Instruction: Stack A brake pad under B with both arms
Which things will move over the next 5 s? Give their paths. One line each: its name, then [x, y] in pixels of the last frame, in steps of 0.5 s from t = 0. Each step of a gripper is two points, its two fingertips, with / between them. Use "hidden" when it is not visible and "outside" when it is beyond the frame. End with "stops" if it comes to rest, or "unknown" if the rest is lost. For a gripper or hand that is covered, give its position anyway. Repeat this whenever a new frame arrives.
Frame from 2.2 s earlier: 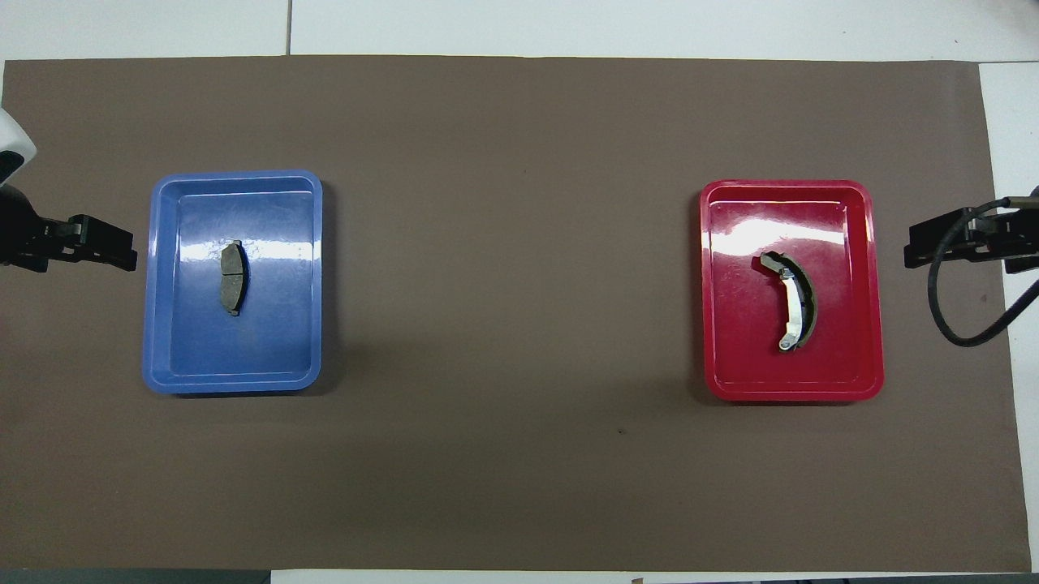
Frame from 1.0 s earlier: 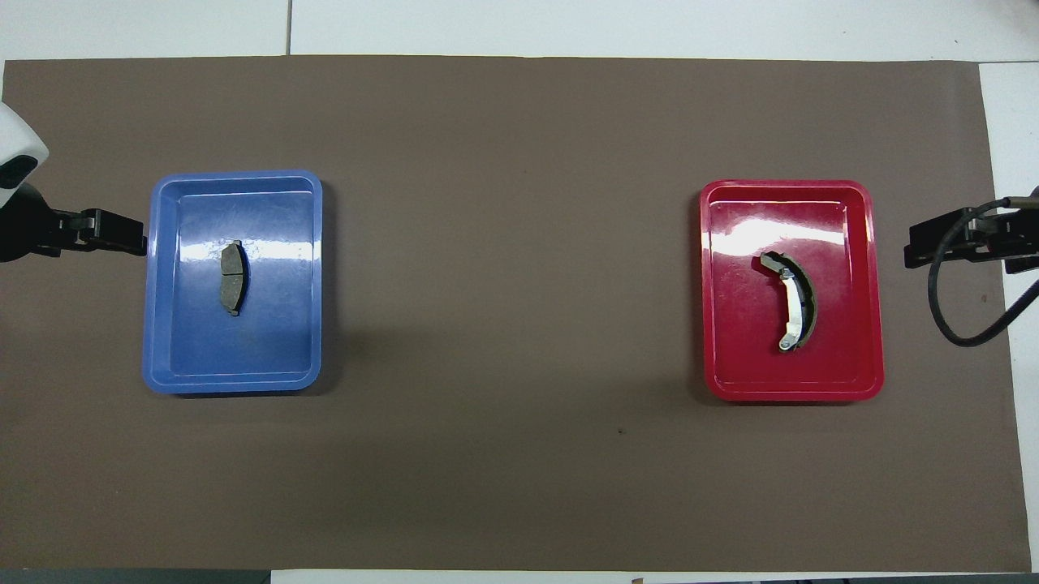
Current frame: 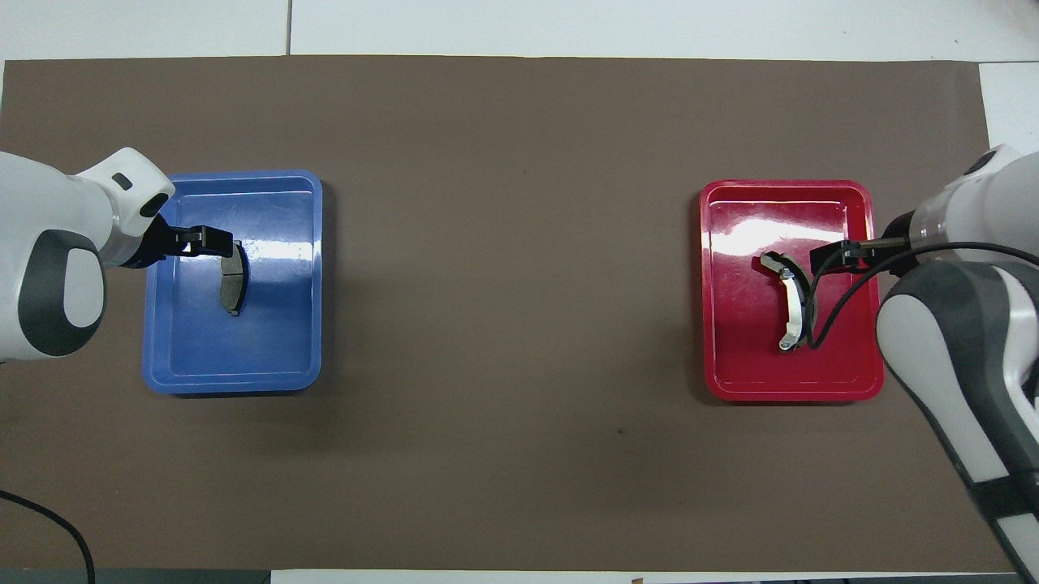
small grey brake pad: [232, 277] [232, 277] [232, 277] [218, 281] [287, 274] [411, 287] [476, 301] [485, 303] stops
curved brake shoe: [791, 300] [791, 300] [791, 300] [791, 300] [791, 300] [792, 299] [800, 285] [776, 276] [727, 276] [626, 288] [532, 293]
robot's left gripper: [221, 245]/[160, 249] [239, 255]/[185, 260] [243, 265]/[203, 269] [228, 267]/[205, 269] [285, 257]/[260, 260] [422, 266]/[398, 270] [497, 286]/[474, 290] [502, 283]/[464, 290] [429, 242]/[370, 264] [310, 237]/[243, 254] [143, 268]/[67, 275]
robot's right gripper: [890, 264]/[818, 266] [847, 281]/[788, 290] [836, 289]/[780, 299] [829, 291]/[775, 299] [822, 293]/[776, 300] [807, 295]/[782, 298] [820, 279]/[794, 282] [802, 273]/[773, 273] [753, 275]/[724, 275] [649, 285]/[620, 288] [555, 281]/[528, 286]

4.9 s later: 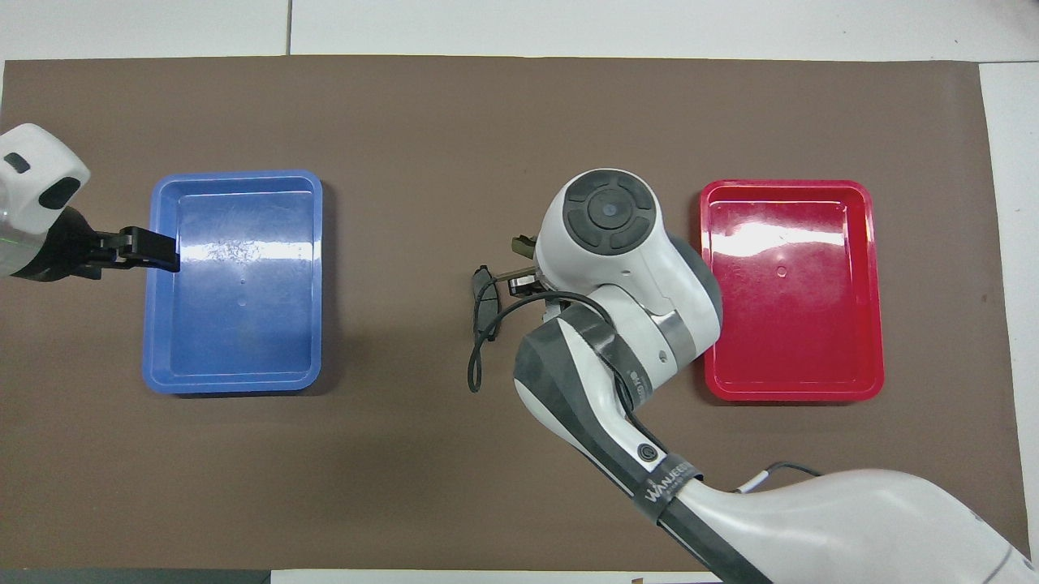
curved brake shoe: [542, 290] [498, 300] hidden hidden hidden hidden [485, 303] stops
robot's left gripper: [168, 259]/[95, 267] [55, 274]/outside [56, 264]/outside [66, 262]/outside stops
robot's right gripper: [572, 283]/[544, 288] [520, 290]/[495, 296] [516, 293]/[491, 297] [513, 296]/[487, 300] [509, 296]/[484, 300] [512, 296]/[483, 300] [541, 287]/[483, 293] [682, 224]/[612, 214] [845, 215]/[765, 194] [995, 256]/[902, 234] outside/[960, 247]

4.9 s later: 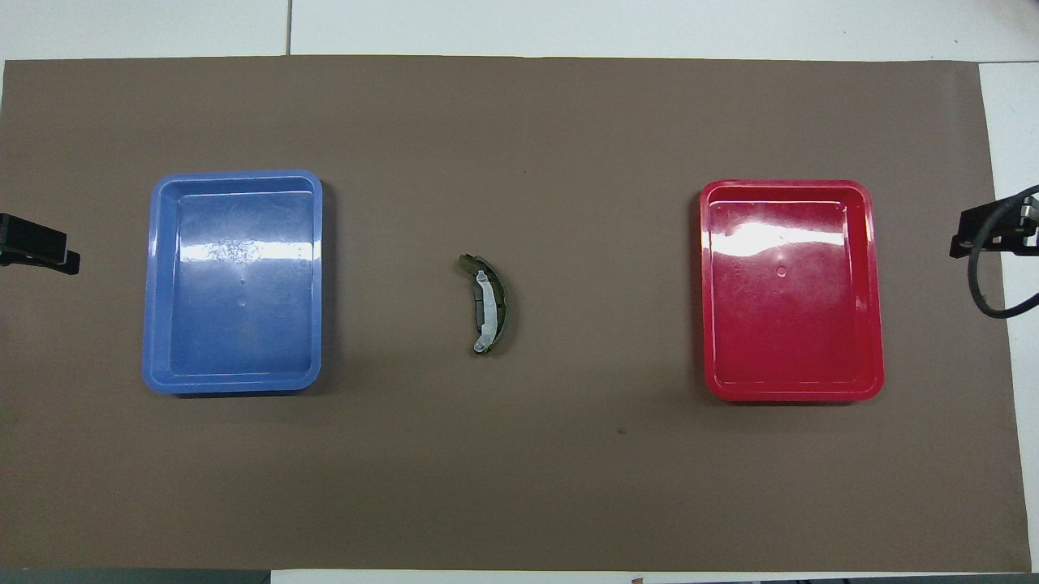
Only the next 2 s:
robot's right gripper: outside/[962, 246] outside/[952, 250] outside/[950, 254] outside/[949, 255] [1037, 268]/[940, 254]

